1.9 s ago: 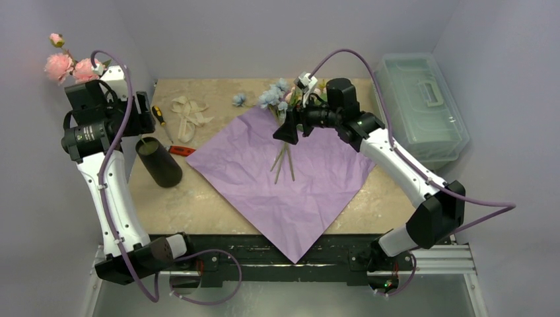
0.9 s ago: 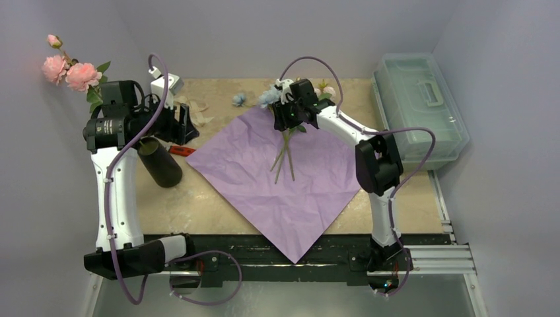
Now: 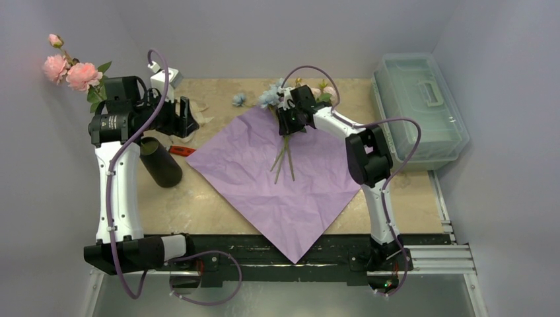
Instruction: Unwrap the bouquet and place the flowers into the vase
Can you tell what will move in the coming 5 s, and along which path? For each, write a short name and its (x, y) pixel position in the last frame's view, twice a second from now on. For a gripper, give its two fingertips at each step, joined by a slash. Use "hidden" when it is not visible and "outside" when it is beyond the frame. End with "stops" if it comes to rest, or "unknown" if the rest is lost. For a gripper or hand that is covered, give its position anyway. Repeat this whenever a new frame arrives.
blue flower stem: (273, 112) (265, 105) (254, 81) (246, 58) (228, 58) (197, 51) (167, 44) (124, 37) (100, 49) (113, 65) (131, 86)
robot's left gripper: (182, 119)/(199, 125) (186, 113)/(201, 117) (199, 104)/(212, 105) (217, 78)/(224, 79) (242, 80)/(247, 80) (248, 76)/(249, 76) (192, 59)/(193, 59) (122, 44)/(124, 44) (106, 69)/(108, 68) (121, 84)/(123, 84) (129, 105)/(136, 104)
robot's right gripper: (280, 134)/(286, 131) (279, 136)/(279, 136) (270, 105)/(271, 105) (264, 96)/(264, 96) (254, 104)/(254, 104) (251, 105)/(251, 105) (250, 112)/(253, 111) (252, 115)/(254, 112) (253, 116)/(255, 113) stops

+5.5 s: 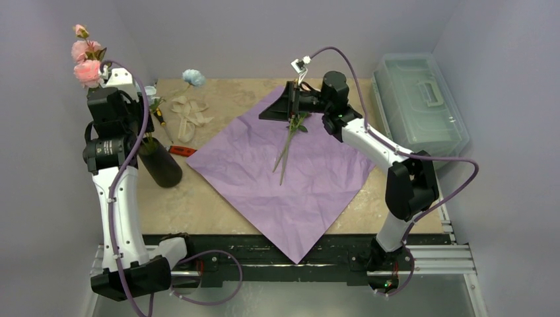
orange flower stem: (291, 123) (291, 123) (291, 123) (291, 123) (291, 123) (290, 122) (288, 117) (284, 110) (280, 111) (281, 140) (281, 140)
pale pink flower stem: (307, 116) (307, 116) (307, 116) (307, 116) (307, 116) (307, 116) (305, 114) (301, 110) (295, 111) (294, 127) (294, 127)
robot's left gripper: (127, 118)/(145, 116) (136, 114)/(167, 119) (167, 101)/(191, 112) (201, 92)/(221, 106) (219, 92)/(237, 109) (221, 92)/(239, 108) (222, 94)/(240, 109) (228, 97)/(245, 111) (237, 99)/(252, 111) (257, 108)/(270, 118) (257, 108)/(270, 118)
robot's right gripper: (259, 116)/(263, 114) (260, 119)/(264, 117) (265, 118)/(275, 117) (291, 99)/(302, 102) (293, 105)/(302, 107) (292, 111)/(297, 113) (287, 112)/(291, 113) (284, 111)/(284, 111) (278, 94)/(278, 94) (284, 123)/(294, 123) (294, 170)/(303, 167)

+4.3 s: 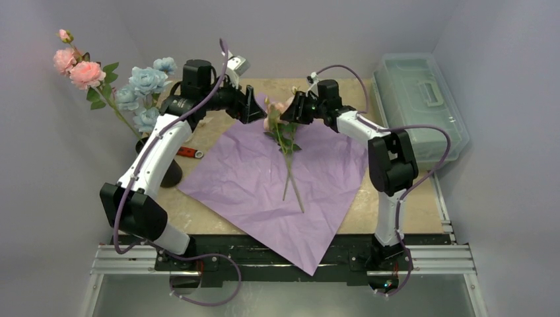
orange flower stem: (281, 140) (281, 140) (281, 140) (280, 141) (272, 146) (262, 140) (258, 122) (263, 141) (263, 142) (270, 118) (276, 81)
pale pink flower stem: (294, 127) (294, 127) (294, 127) (295, 128) (303, 131) (309, 134) stops
robot's left gripper: (253, 104)/(267, 114) (258, 108)/(271, 118) (258, 110)/(271, 121) (257, 110)/(270, 120) (256, 110)/(269, 121) (258, 108)/(272, 117) (261, 109)/(274, 112) (260, 114)/(273, 118) (259, 113)/(272, 119) (258, 108)/(271, 115) (251, 78)/(265, 86)
robot's right gripper: (281, 117)/(287, 119) (296, 152)/(305, 150) (289, 182)/(298, 179) (285, 184)/(288, 183) (288, 185)/(288, 185) (285, 163)/(285, 163) (291, 147)/(291, 147) (276, 157)/(287, 154) (274, 159)/(282, 154) (277, 157)/(277, 157) (285, 108)/(286, 108)

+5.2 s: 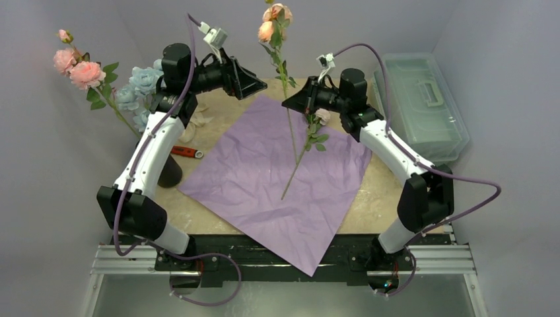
orange flower stem: (279, 58) (272, 56) (255, 66) (239, 59) (170, 54) (84, 65) (54, 68) (68, 70) (101, 91) (124, 110) (126, 110)
robot's left gripper: (256, 75)/(266, 84) (262, 72)/(267, 78) (262, 74)/(266, 78) (258, 71)/(258, 71) (189, 48)/(191, 49) (96, 78)/(99, 78) (63, 77)/(66, 76) (84, 80)/(86, 79) (106, 102)/(112, 99) (102, 113)/(132, 102) (97, 127)/(137, 121)
robot's right gripper: (283, 103)/(283, 103) (275, 111)/(275, 111) (267, 121)/(267, 121) (264, 132)/(268, 123) (262, 139)/(269, 125) (260, 139)/(268, 125) (261, 140)/(268, 125) (262, 146)/(269, 131) (265, 152)/(272, 138) (270, 148)/(280, 137) (275, 148)/(289, 141)

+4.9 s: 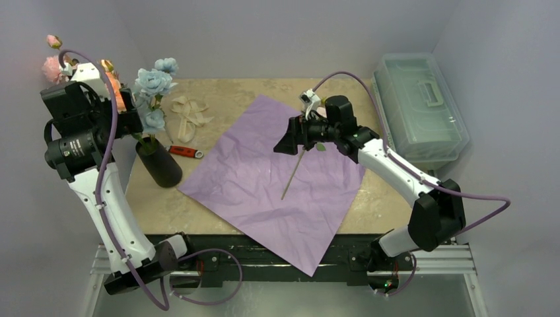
pale pink flower stem: (310, 134) (310, 134) (310, 134) (307, 128) (301, 112) (295, 96) (277, 96) (249, 107) (225, 108) (206, 102) (153, 92)
robot's left gripper: (97, 125)/(136, 117) (137, 140)/(170, 146) (175, 149)/(197, 163) (180, 138)/(201, 154) (180, 129)/(201, 144) (191, 122)/(210, 134) (206, 108)/(217, 115) (225, 102)/(233, 109) (239, 107)/(240, 108) (216, 98)/(217, 98) (166, 88)/(168, 89)
robot's right gripper: (275, 148)/(288, 142) (287, 140)/(302, 141) (301, 139)/(314, 143) (304, 134)/(314, 138) (310, 137)/(311, 137) (299, 112)/(300, 112) (271, 107)/(271, 107) (245, 125)/(246, 125) (241, 133)/(241, 132) (238, 141)/(245, 126) (243, 144)/(250, 126)

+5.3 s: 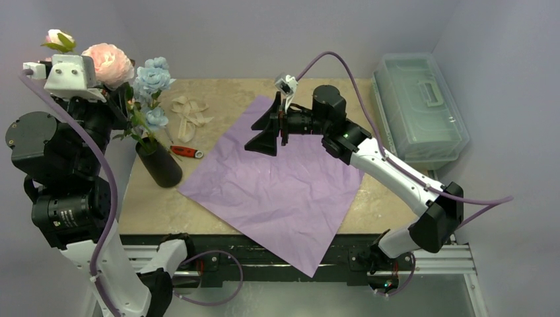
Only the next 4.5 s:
pale pink flower stem: (112, 86) (107, 81) (109, 82) (128, 98) (141, 112) (153, 126) (157, 140) (156, 143) (155, 145) (152, 145)
robot's left gripper: (119, 82)/(122, 82) (87, 68)/(91, 68) (108, 74)/(111, 74) (122, 97)/(130, 95) (121, 122)/(149, 117) (128, 143)/(164, 142) (120, 157)/(159, 159) (129, 145)/(168, 156) (134, 114)/(173, 133) (200, 60)/(227, 78)
robot's right gripper: (245, 145)/(252, 127) (252, 142)/(258, 124) (255, 139)/(263, 121) (257, 138)/(265, 122) (257, 139)/(265, 123) (258, 139)/(267, 124) (257, 141)/(266, 128) (257, 142)/(266, 129) (256, 143)/(266, 131) (272, 129)/(284, 117)

